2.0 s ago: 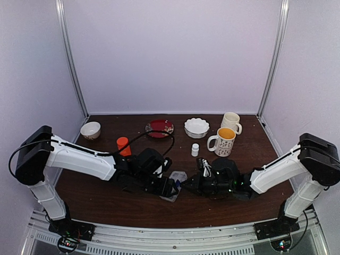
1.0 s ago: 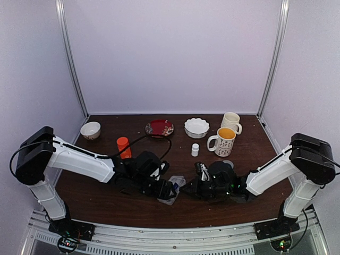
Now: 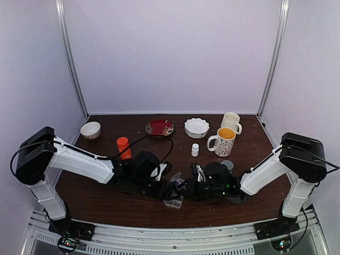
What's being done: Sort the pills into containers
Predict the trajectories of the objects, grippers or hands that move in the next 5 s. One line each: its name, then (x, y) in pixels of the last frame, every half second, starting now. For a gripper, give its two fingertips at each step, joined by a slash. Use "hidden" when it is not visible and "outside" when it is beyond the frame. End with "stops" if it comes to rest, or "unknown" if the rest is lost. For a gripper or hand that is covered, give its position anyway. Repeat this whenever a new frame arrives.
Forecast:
clear plastic pill organizer: (174, 191) (173, 190) (169, 190) (169, 190) (173, 189) (176, 189) (177, 188) (177, 188) (177, 189) (176, 189) (178, 182)
robot's left gripper: (165, 194)/(180, 196) (158, 193)/(171, 195) (145, 188)/(157, 188) (141, 188)/(152, 190) (150, 188)/(163, 192) (148, 186)/(161, 191) (152, 176)/(163, 181) (163, 182)/(164, 182) (166, 188)/(166, 188) (165, 188)/(165, 188) (168, 185)/(168, 185)
robot's right gripper: (175, 190)/(179, 193) (170, 186)/(178, 192) (169, 186)/(178, 191) (170, 187)/(181, 190) (175, 188)/(187, 189) (179, 188)/(191, 188) (180, 180)/(192, 180) (184, 184)/(195, 183) (186, 194)/(195, 193) (189, 194)/(197, 194) (191, 184)/(199, 183)

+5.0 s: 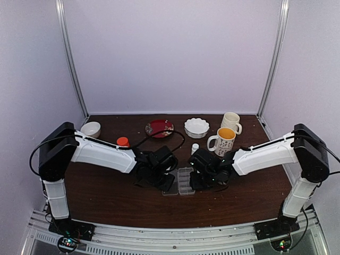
pill bottle with orange and white label: (225, 175) (225, 175) (225, 175) (225, 175) (225, 175) (225, 175) (225, 175) (225, 175) (225, 174) (214, 171) (191, 168)
grey bottle cap: hidden hidden hidden (227, 165) (227, 165) (227, 165) (227, 165) (227, 165) (227, 165) (219, 162) (199, 159)
robot's left gripper: (168, 185)/(168, 185) (168, 183)/(168, 183) (159, 165)/(161, 166) (127, 155)/(144, 161) (120, 151)/(142, 157) (123, 151)/(143, 158) (125, 150)/(145, 157) (125, 150)/(145, 157) (125, 150)/(145, 157) (129, 153)/(148, 161) (141, 154)/(153, 178)
robot's right gripper: (191, 184)/(199, 183) (193, 180)/(202, 179) (198, 168)/(209, 167) (217, 155)/(235, 154) (219, 167)/(235, 164) (219, 166)/(234, 164) (219, 167)/(232, 164) (218, 167)/(234, 164) (220, 167)/(232, 164) (215, 161)/(227, 158) (192, 160)/(203, 158)

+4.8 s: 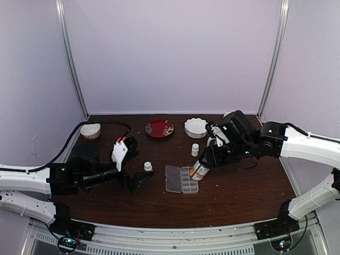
pill bottle with orange and white label: (201, 169) (172, 167) (157, 162) (154, 160) (154, 166) (153, 177) (154, 174) (151, 165) (149, 158) stops
grey bottle cap: (208, 160) (182, 157) (168, 152) (165, 151) (165, 158) (167, 171) (167, 169) (164, 160) (162, 153) stops
robot's left gripper: (139, 152)/(153, 172) (147, 153)/(158, 179) (149, 152)/(162, 175) (152, 156)/(159, 169) (153, 164)/(157, 179) (154, 173)/(153, 188) (154, 171)/(154, 186) (147, 158)/(151, 173) (144, 152)/(149, 167) stops
robot's right gripper: (200, 161)/(211, 158) (176, 157)/(186, 154) (161, 153)/(172, 150) (158, 152)/(169, 148) (159, 166)/(165, 154) (167, 181)/(161, 163) (175, 180)/(163, 150) (169, 154)/(173, 132) (167, 143)/(180, 139) (156, 151)/(170, 150) (156, 156)/(167, 154)

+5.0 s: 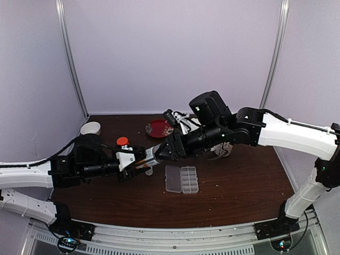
pill bottle with orange and white label: (148, 158) (149, 160) (153, 168) (158, 179) (162, 184) (161, 179) (159, 173) (153, 157) stops
grey bottle cap: (160, 152) (161, 155) (166, 164) (172, 175) (177, 181) (176, 177) (174, 169) (167, 152) stops
robot's left gripper: (145, 152)/(149, 167) (146, 155)/(150, 170) (150, 165)/(153, 180) (158, 176)/(158, 190) (162, 182)/(159, 195) (161, 177)/(159, 190) (157, 171)/(157, 185) (150, 154)/(153, 169) (149, 150)/(152, 165) stops
robot's right gripper: (156, 156)/(167, 154) (159, 163)/(164, 154) (169, 173)/(162, 158) (176, 181)/(166, 168) (181, 183)/(173, 172) (182, 184)/(169, 160) (186, 182)/(180, 146) (183, 149)/(192, 131) (169, 136)/(183, 134) (160, 150)/(175, 148) (160, 152)/(169, 150)

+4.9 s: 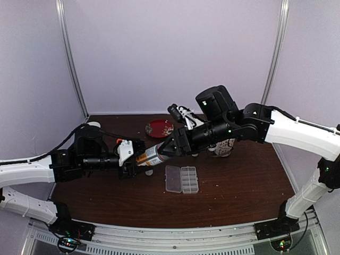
pill bottle with orange and white label: (152, 156) (151, 158) (150, 158) (149, 159) (146, 157) (151, 160) (163, 163) (171, 166) (177, 167) stops
grey bottle cap: (165, 150) (165, 152) (179, 148) (198, 153) hidden (223, 188) stops
robot's left gripper: (149, 151)/(152, 166) (149, 154)/(152, 169) (146, 156)/(150, 170) (145, 158)/(150, 171) (138, 155)/(144, 167) (146, 159)/(152, 171) (157, 164)/(163, 174) (165, 169)/(170, 177) (170, 167)/(176, 175) stops
robot's right gripper: (160, 151)/(169, 151) (162, 159)/(167, 149) (173, 158)/(171, 141) (202, 159)/(210, 150) (220, 185)/(229, 180) (215, 190)/(229, 183) (212, 175)/(226, 171) (202, 165)/(211, 165) (198, 167)/(206, 168) (203, 170)/(210, 171) (203, 170)/(211, 171)

